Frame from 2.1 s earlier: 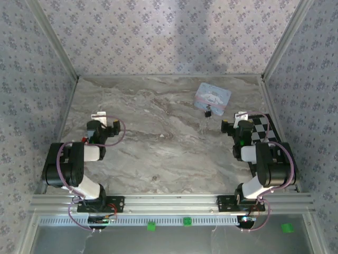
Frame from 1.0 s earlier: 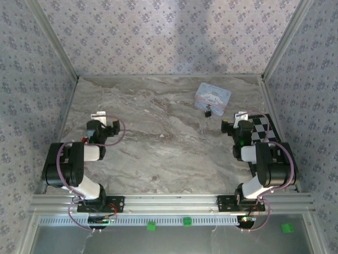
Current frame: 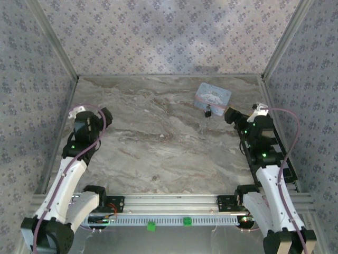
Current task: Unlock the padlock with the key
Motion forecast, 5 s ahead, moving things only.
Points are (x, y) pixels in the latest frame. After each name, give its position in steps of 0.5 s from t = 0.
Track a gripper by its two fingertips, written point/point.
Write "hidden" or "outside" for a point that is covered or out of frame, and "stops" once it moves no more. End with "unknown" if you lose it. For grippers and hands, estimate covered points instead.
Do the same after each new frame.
small metal key: (155, 178) (155, 178) (155, 178) (155, 178) (155, 178) (155, 178) (155, 178) hidden hidden (186, 135) (187, 137)
robot's left gripper: (87, 123)/(104, 111) (115, 147)/(131, 142) (106, 145)/(124, 143) (96, 150)/(114, 145) (94, 152)/(112, 146) (94, 152)/(111, 146) (94, 152)/(111, 146) (98, 150)/(115, 145) (131, 142)/(145, 142) (169, 136)/(178, 140) (180, 134)/(186, 137)
robot's right gripper: (231, 108)/(248, 115) (196, 145)/(213, 145) (159, 167)/(175, 161) (146, 176)/(157, 170) (151, 179)/(158, 175) (152, 179)/(157, 177) (154, 178)/(157, 177) (162, 168)/(163, 168) (180, 141)/(180, 141) (189, 137)/(189, 137) (190, 139)/(190, 139)

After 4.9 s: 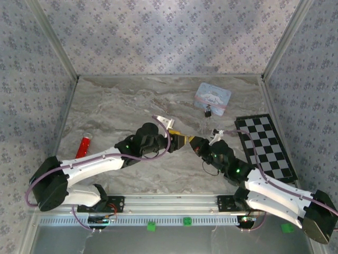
robot's left gripper: (180, 134)/(186, 137) (182, 133)/(187, 135) (185, 135)/(187, 137) (186, 136)/(187, 137) (185, 136)/(187, 137) (185, 137)/(186, 137) (181, 133)/(181, 133) (176, 130)/(176, 130) (180, 132)/(180, 133) stops
robot's right gripper: (190, 139)/(190, 139) (190, 139)/(190, 139) (189, 139)/(189, 139) (189, 140)/(189, 140) (188, 140)/(188, 140) (188, 139)/(189, 140) (185, 137)/(190, 141) (188, 131)/(194, 130) (189, 134)/(192, 129) (184, 138)/(186, 134) (183, 140)/(184, 137)

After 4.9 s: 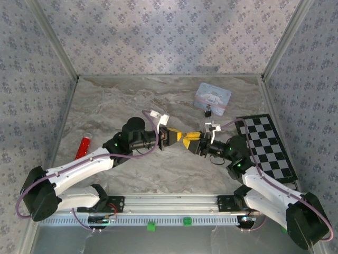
small metal key: (184, 134) (184, 134) (184, 135) (185, 135) (185, 135) (191, 136) (206, 139) (221, 142) stops
light blue tin box: (212, 99) (212, 99) (212, 99) (212, 99) (212, 99) (212, 99) (212, 99) (212, 99) (212, 99) (212, 99) (200, 103)
robot's left gripper: (181, 133)/(181, 134) (182, 134)/(182, 135) (182, 135)/(183, 135) (183, 136)/(183, 136) (183, 136)/(183, 136) (158, 120)/(170, 122) (170, 120)/(184, 120) (194, 116)/(204, 116) (202, 113)/(211, 112) (205, 111)/(209, 111) (193, 114)/(194, 114)
robot's right gripper: (183, 140)/(185, 137) (184, 140)/(185, 136) (184, 141)/(185, 137) (185, 140)/(185, 138) (185, 139)/(185, 139) (195, 132)/(196, 132) (215, 136)/(215, 136) (222, 144)/(222, 144) stops

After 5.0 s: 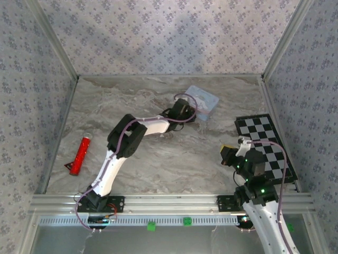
small metal key: (221, 143) (198, 148) (183, 149) (177, 147) (175, 148) (175, 147) (175, 146) (175, 145) stops
light blue tin box: (200, 103) (176, 114) (166, 121) (166, 123) (168, 123) (168, 123) stops
robot's left gripper: (192, 114)/(194, 114) (165, 129)/(166, 129) (163, 137)/(164, 136) (166, 139)/(167, 137) (168, 138)/(169, 137) (169, 137)/(170, 136) (170, 137)/(171, 136) (171, 136)/(172, 135) stops
robot's right gripper: (222, 146)/(222, 146) (203, 151)/(203, 151) (184, 153)/(184, 153) (177, 148)/(177, 148) (177, 150)/(177, 150) (176, 148)/(176, 148) (177, 148)/(177, 148) (177, 145)/(177, 145) stops

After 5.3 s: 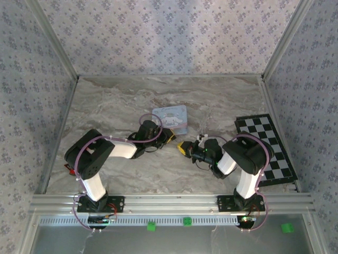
small metal key: (177, 143) (177, 143) (176, 143) (176, 143) (176, 142) (176, 141) (176, 140) (175, 139) stops
robot's right gripper: (179, 145)/(179, 145) (178, 144)/(178, 144) (178, 144)/(178, 144) (178, 144)/(178, 144) (179, 144)/(179, 144) (178, 143)/(178, 143) (177, 143)/(177, 143) (177, 142)/(177, 143) (174, 140)/(174, 140) stops

